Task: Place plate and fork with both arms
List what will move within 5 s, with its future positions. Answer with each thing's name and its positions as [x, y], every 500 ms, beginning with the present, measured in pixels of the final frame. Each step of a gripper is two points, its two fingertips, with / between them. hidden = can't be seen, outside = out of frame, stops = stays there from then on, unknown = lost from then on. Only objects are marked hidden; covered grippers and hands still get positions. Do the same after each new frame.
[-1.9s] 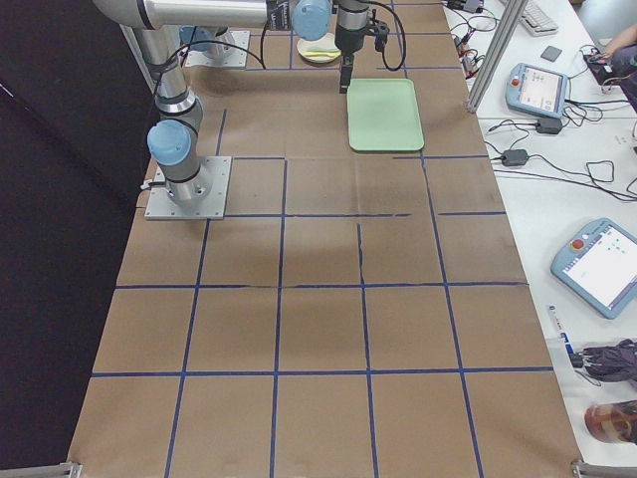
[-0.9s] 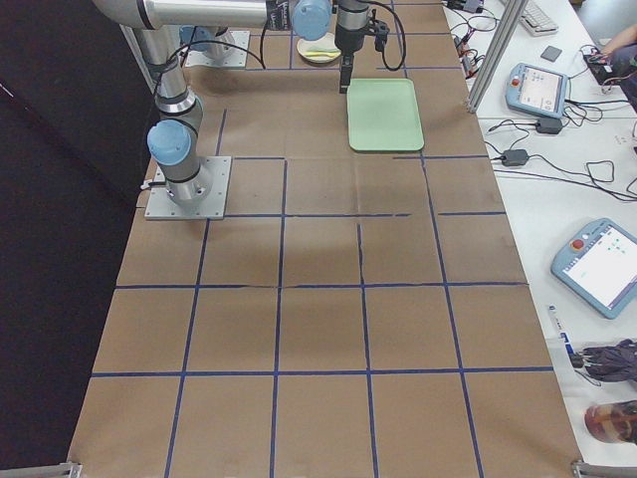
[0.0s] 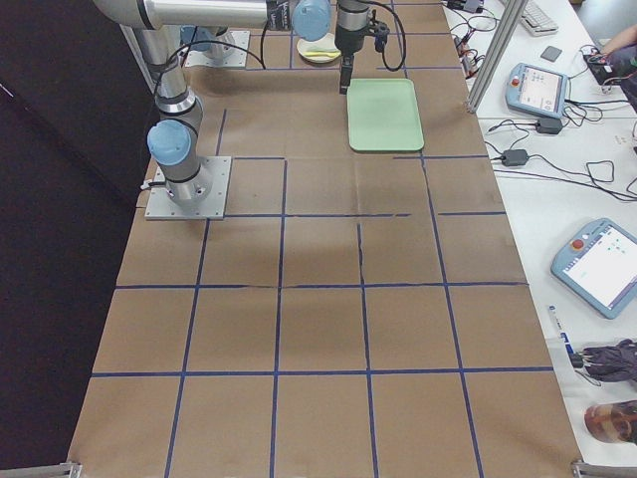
white round plate: [320, 48] [320, 48] [320, 48] [320, 48] [320, 48] [320, 48] [320, 48] [320, 48] [322, 49] [325, 51] [332, 54]
yellow plastic fork: [321, 54] [321, 54] [321, 54] [321, 54] [321, 54] [321, 54] [321, 54] [321, 54] [324, 55] [328, 56] [335, 59]
pale green spoon: [322, 48] [322, 48] [322, 48] [322, 48] [322, 48] [322, 48] [322, 48] [322, 48] [325, 49] [328, 51] [335, 54]
robot's left gripper: outside/[338, 11] outside/[339, 10] outside/[336, 14] [330, 2]/[328, 15] [326, 12]/[323, 22] [323, 22]/[321, 30] [326, 28]/[325, 36] [323, 33]/[322, 37] [322, 36]/[322, 37] [324, 36]/[324, 36] [331, 39]/[331, 40]

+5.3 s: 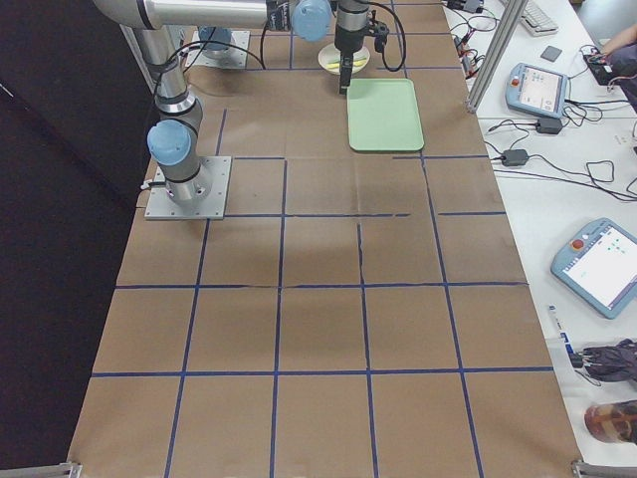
white round plate: [343, 58] [356, 74] [369, 90] [380, 104] stops
yellow plastic fork: [346, 64] [358, 80] [371, 96] [381, 111] stops
pale green spoon: [346, 59] [359, 75] [371, 91] [382, 105] stops
robot's left gripper: [343, 45]/[343, 45] [365, 67]/[365, 67] [375, 86]/[375, 86] [379, 88]/[379, 89] [383, 87]/[383, 87] [383, 88]/[383, 89] [378, 68]/[380, 75] [343, 18]/[344, 30] outside outside outside
robot's right gripper: [344, 74]/[343, 93] [344, 74]/[343, 93] [344, 73]/[343, 93] [344, 74]/[343, 93] [344, 74]/[343, 93] [344, 73]/[343, 93] [344, 73]/[343, 93] [344, 74]/[343, 93] [349, 71]/[347, 91] [360, 64]/[358, 83] [384, 51]/[383, 68]

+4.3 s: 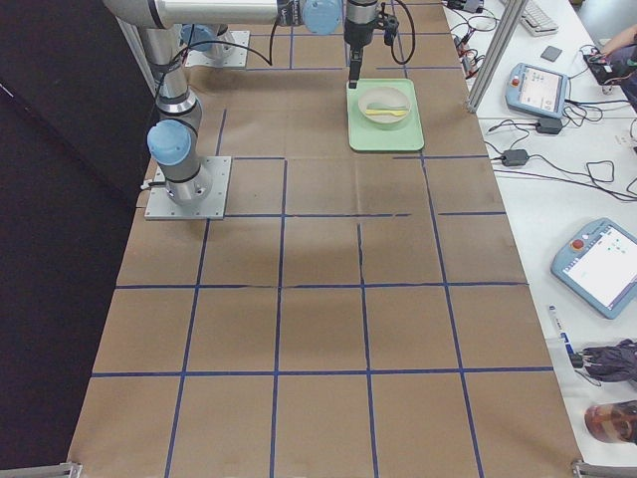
robot's right gripper: [355, 68]/[353, 87] [375, 56]/[374, 73] [387, 52]/[388, 68] [381, 69]/[384, 85] [383, 86]/[385, 102] [383, 95]/[384, 107] [383, 101]/[384, 110] [384, 105]/[385, 113] stops

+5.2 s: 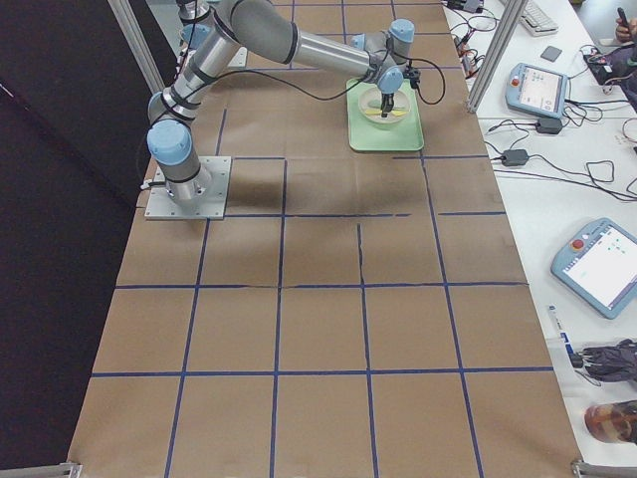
yellow plastic fork: [385, 113] [387, 109] [389, 106] [391, 103] [394, 109] [394, 117] [392, 128] [389, 138] [388, 143] stops
robot's right gripper: [383, 109]/[383, 116] [383, 111]/[384, 116] [385, 112]/[385, 115] [390, 100]/[390, 103] [391, 99]/[392, 102] [391, 122]/[391, 125] [388, 135]/[388, 138] [386, 136]/[387, 139] [389, 126]/[390, 140] [384, 105]/[388, 123] [357, 83]/[361, 102]

